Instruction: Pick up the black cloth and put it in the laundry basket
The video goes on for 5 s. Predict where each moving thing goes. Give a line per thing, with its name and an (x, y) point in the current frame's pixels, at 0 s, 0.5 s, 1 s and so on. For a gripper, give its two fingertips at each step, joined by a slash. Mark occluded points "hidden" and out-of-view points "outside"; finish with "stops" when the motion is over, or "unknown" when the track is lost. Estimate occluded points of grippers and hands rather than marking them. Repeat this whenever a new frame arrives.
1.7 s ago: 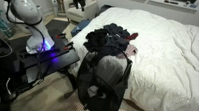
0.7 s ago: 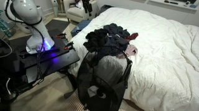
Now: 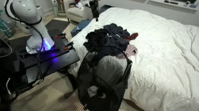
black cloth: (96, 39) (96, 39) (96, 39) (96, 40) (96, 40) (96, 39) (97, 39) (98, 37) (100, 30) (102, 23) (103, 21)
dark navy garment: (94, 39) (94, 39) (94, 39) (94, 40) (94, 40) (94, 39) (94, 39) (94, 38) (93, 32) (95, 25) (97, 23)
gripper: (97, 21)/(95, 18) (99, 27)/(97, 23) (98, 33)/(98, 29) (96, 38)/(97, 34) (95, 41)/(96, 37) (96, 41)/(96, 39) (96, 40)/(96, 40) (99, 30)/(99, 30) (101, 18)/(101, 18) (103, 6)/(103, 6) outside

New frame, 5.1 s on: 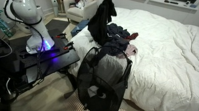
black cloth: (103, 21) (102, 29) (101, 36) (101, 36) (101, 36) (101, 36) (101, 36) (101, 37) (101, 36) (102, 35) (102, 33)
dark navy garment: (97, 23) (95, 32) (92, 39) stops
gripper: outside outside (99, 4)/(98, 1) (99, 12)/(97, 9) (98, 19)/(96, 16) (100, 25)/(98, 22) (102, 28)/(100, 25) (103, 30)/(101, 27) (103, 31)/(102, 30) (103, 30)/(103, 30) (106, 22)/(106, 22)

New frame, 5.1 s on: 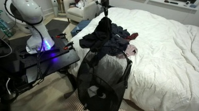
black cloth: (103, 32) (104, 27) (104, 23) (104, 20) (103, 21) (102, 21) (102, 25) (105, 29) (111, 32) (102, 75) (98, 94)
gripper: (107, 19)/(107, 19) (107, 10)/(107, 10) (108, 2)/(108, 2) outside outside outside outside outside (115, 0)/(117, 0) (116, 2)/(125, 0) outside

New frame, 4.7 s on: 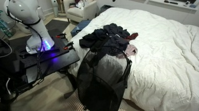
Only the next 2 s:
gripper: outside outside outside (107, 4)/(112, 1) (104, 5)/(107, 3)

